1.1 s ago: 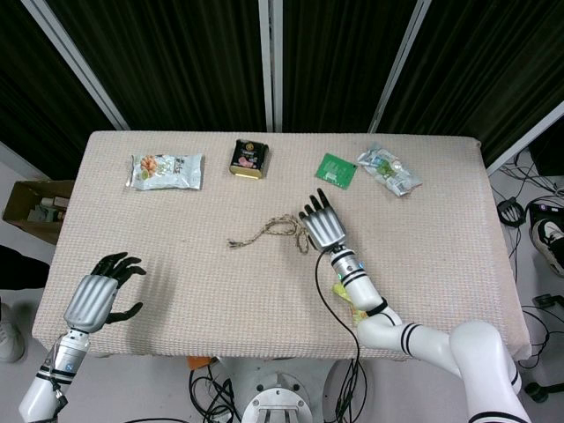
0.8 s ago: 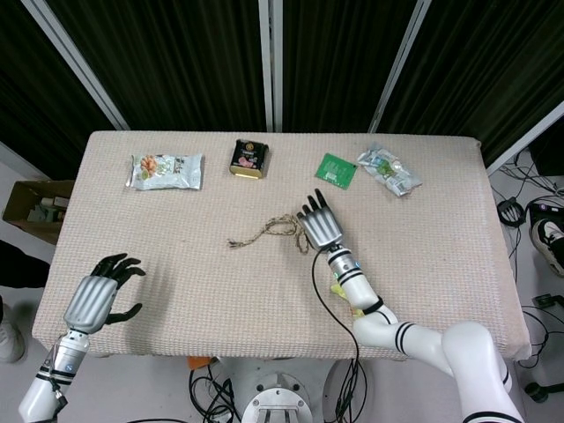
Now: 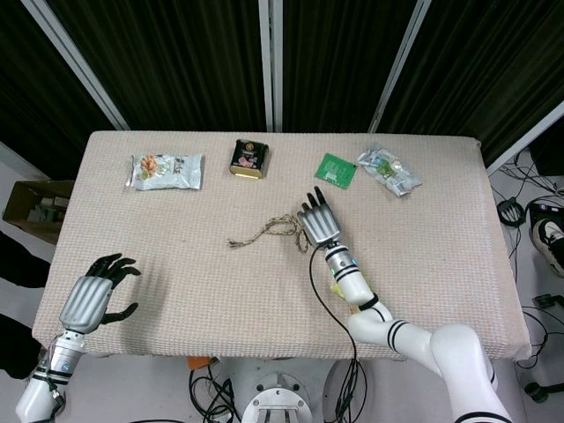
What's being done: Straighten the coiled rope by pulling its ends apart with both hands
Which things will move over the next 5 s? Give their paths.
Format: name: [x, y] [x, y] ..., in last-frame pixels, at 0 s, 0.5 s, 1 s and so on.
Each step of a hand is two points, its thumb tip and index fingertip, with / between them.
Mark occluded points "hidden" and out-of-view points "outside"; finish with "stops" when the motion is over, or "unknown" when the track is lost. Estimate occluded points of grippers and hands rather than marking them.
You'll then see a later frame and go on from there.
beige braided rope: [277, 231] [282, 228] [290, 226] [292, 226] [294, 226] [297, 226] [289, 230] [287, 233] [290, 237] [292, 244] [292, 244]
left robot hand: [137, 304]/[140, 273] [177, 270]/[181, 241] [245, 256]/[249, 234] [255, 249]/[255, 235] [252, 243]/[252, 237] [245, 239]/[245, 234] [181, 234]/[180, 229] [151, 235]/[150, 230] [139, 237]/[139, 230] [126, 240]/[127, 221] [95, 241]/[89, 211]
right robot hand: [303, 227]/[299, 216] [333, 215]/[330, 201] [363, 210]/[361, 198] [366, 210]/[365, 198] [366, 211]/[366, 200] [372, 211]/[371, 200] [410, 215]/[412, 207] [429, 227]/[431, 220] [437, 238]/[438, 228] [445, 246]/[447, 220] [478, 250]/[487, 209]

